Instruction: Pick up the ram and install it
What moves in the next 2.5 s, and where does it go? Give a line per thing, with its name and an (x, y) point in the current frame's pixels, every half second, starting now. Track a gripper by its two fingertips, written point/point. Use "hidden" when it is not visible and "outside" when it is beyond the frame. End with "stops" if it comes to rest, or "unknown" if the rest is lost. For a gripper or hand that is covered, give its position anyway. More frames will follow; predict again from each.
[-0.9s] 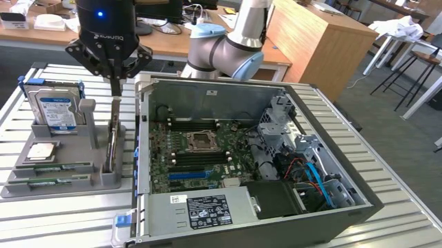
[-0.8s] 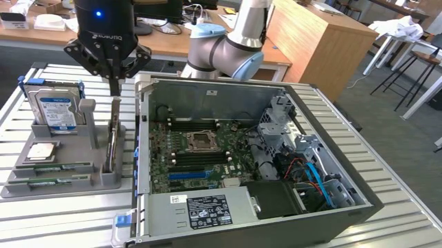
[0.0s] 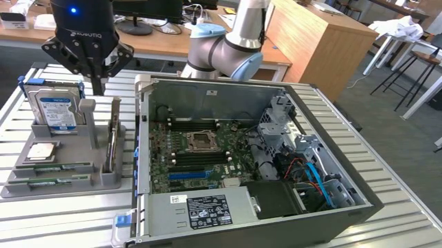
gripper: (99, 92)/(99, 92) (94, 92)/(94, 92) (88, 92)/(88, 92) (82, 92)/(82, 92) (75, 91)/(75, 91) (70, 91)/(70, 91)

